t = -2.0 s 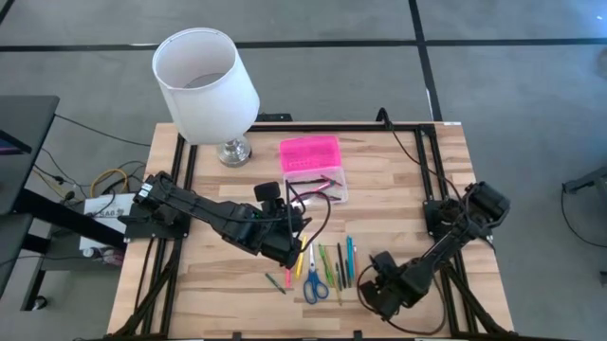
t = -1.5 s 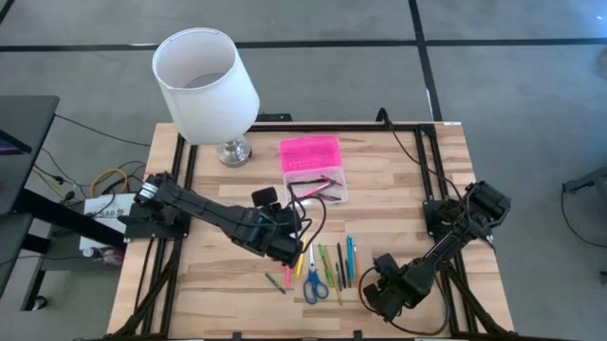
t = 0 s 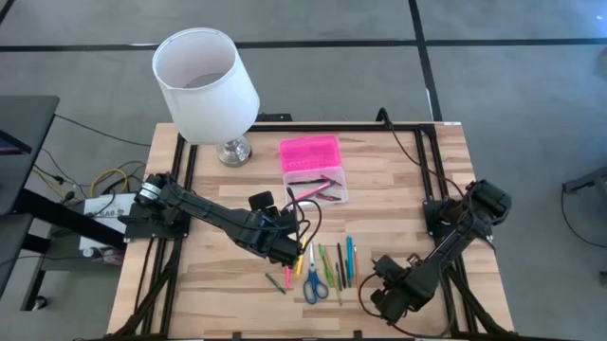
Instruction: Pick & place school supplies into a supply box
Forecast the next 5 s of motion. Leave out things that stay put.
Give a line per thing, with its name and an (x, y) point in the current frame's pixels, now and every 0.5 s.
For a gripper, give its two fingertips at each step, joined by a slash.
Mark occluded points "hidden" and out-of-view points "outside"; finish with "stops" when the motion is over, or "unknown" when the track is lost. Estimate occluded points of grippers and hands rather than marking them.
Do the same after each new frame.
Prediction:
black pen: (379, 276) hidden hidden hidden hidden hidden (325, 182) stops
robot's left gripper: (278, 216)/(281, 226) (277, 219)/(281, 228) (271, 229)/(276, 238) (262, 238)/(268, 246) (259, 238)/(265, 246) (258, 234)/(264, 243) (259, 233)/(265, 241) (259, 233)/(265, 241) (259, 233)/(265, 241) (273, 255)/(274, 266) (276, 274)/(272, 283)
robot's right gripper: (394, 282)/(394, 282) (382, 248)/(382, 248) (352, 207)/(352, 206) (328, 187)/(328, 186) (326, 191)/(327, 189) (328, 186)/(331, 180) (326, 182)/(329, 176) (326, 182)/(329, 176) (326, 182)/(329, 176) (332, 203)/(334, 195) (358, 226)/(361, 218)

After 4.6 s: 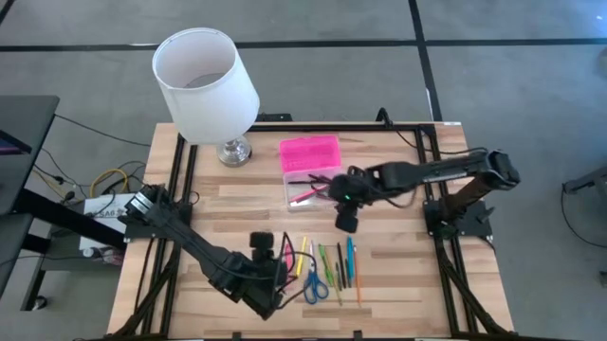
robot's left gripper: (275, 261)/(275, 271) (276, 277)/(272, 286) (276, 276)/(271, 284) (277, 277)/(272, 285) (274, 276)/(269, 284) (272, 277)/(272, 279) (271, 278)/(271, 278) (272, 279)/(272, 280) (295, 261)/(295, 261) (307, 196)/(307, 196) (309, 178)/(309, 182)
robot's right gripper: (336, 208)/(337, 201) (364, 231)/(367, 223) (377, 259)/(380, 251) (377, 259)/(381, 252) (378, 258)/(381, 250) (378, 258)/(381, 250) (379, 256)/(382, 249) stops

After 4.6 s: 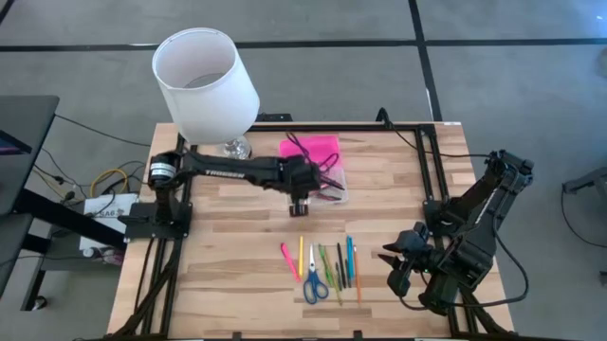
robot's left gripper: (308, 189)/(308, 190) (309, 177)/(310, 182) (310, 193)/(312, 202) (302, 216)/(303, 227) (291, 211)/(292, 222) stops
robot's right gripper: (379, 255)/(383, 248) (376, 251)/(381, 244) (374, 261)/(380, 257) (358, 264)/(365, 261) (352, 270)/(359, 267) (353, 268)/(360, 265) (357, 271)/(363, 269) (365, 272)/(369, 271) (381, 276)/(382, 276) (388, 272)/(388, 272) (385, 277)/(386, 277)

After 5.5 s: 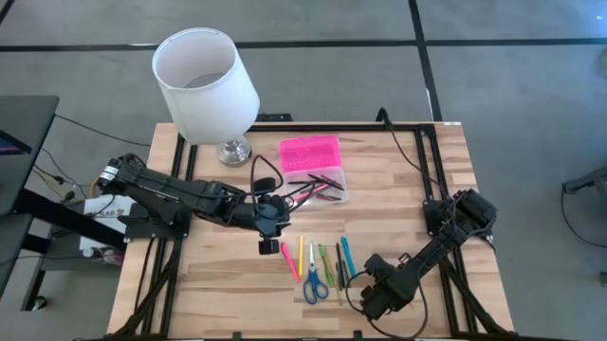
orange pencil: hidden hidden hidden (336, 211) (323, 198) (317, 195) stops
robot's left gripper: (290, 212)/(290, 223) (276, 213)/(278, 224) (271, 218)/(274, 229) (257, 232)/(261, 242) (249, 241)/(254, 251) (247, 239)/(252, 249) (244, 236)/(250, 246) (247, 229)/(252, 239) (260, 202)/(266, 211) (274, 210)/(277, 222) (290, 239)/(287, 249)
robot's right gripper: (387, 278)/(388, 278) (382, 271)/(383, 271) (368, 234)/(368, 234) (332, 192)/(332, 192) (317, 173)/(317, 173) (313, 182)/(313, 182) (318, 186)/(319, 183) (315, 191)/(317, 185) (325, 217)/(325, 210) (351, 234)/(352, 227) (363, 245)/(364, 237)

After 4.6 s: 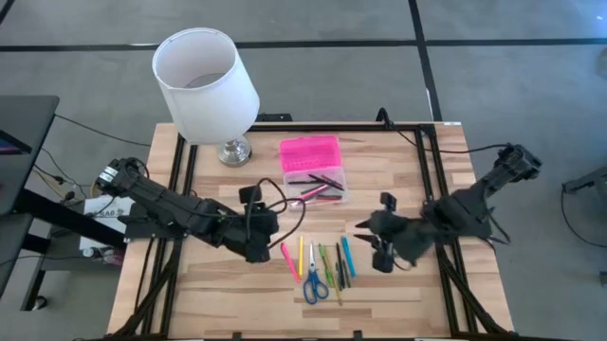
pink highlighter: (290, 262) (290, 262) (290, 262) (290, 262) (290, 262) (289, 260) hidden (304, 239) (309, 222) (315, 194) (313, 190)
yellow marker: (301, 257) (301, 257) (301, 257) (301, 257) (301, 257) hidden (301, 240) stops
robot's left gripper: (277, 213)/(278, 225) (292, 244)/(288, 254) (292, 256)/(287, 265) (295, 254)/(289, 262) (290, 257)/(286, 263) (285, 261)/(284, 263) (280, 267)/(279, 269) (291, 254)/(291, 256) (310, 211)/(310, 213) (312, 183)/(312, 185) (310, 177)/(311, 183)
robot's right gripper: (355, 235)/(356, 227) (364, 247)/(365, 239) (374, 259)/(375, 252) (384, 254)/(385, 247) (386, 251)/(388, 244) (386, 250)/(388, 242) (387, 248)/(389, 240) (386, 246)/(389, 239) (383, 244)/(386, 237) (379, 240)/(382, 234) (378, 239)/(382, 234)

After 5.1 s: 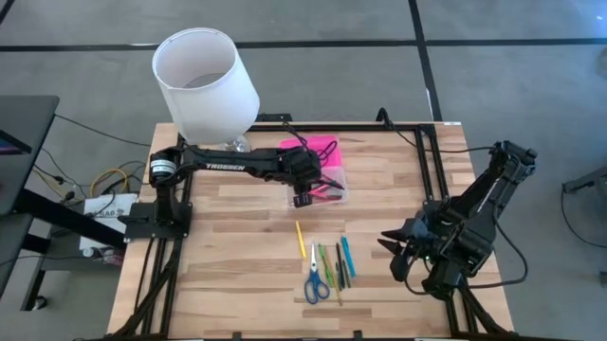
robot's left gripper: (310, 176)/(311, 183) (310, 187)/(311, 197) (302, 203)/(304, 215) (295, 213)/(298, 225) (295, 213)/(298, 225) (295, 213)/(298, 225) (294, 213)/(298, 225) (294, 213)/(297, 225) (294, 213)/(297, 225) (287, 212)/(290, 223) (262, 215)/(267, 225)
robot's right gripper: (378, 240)/(381, 234) (373, 238)/(377, 234) (359, 244)/(364, 241) (350, 256)/(355, 252) (350, 258)/(354, 254) (346, 255)/(350, 252) (348, 259)/(353, 256) (358, 262)/(362, 258) (363, 257)/(364, 256) (364, 256)/(365, 254) (363, 251)/(364, 249)

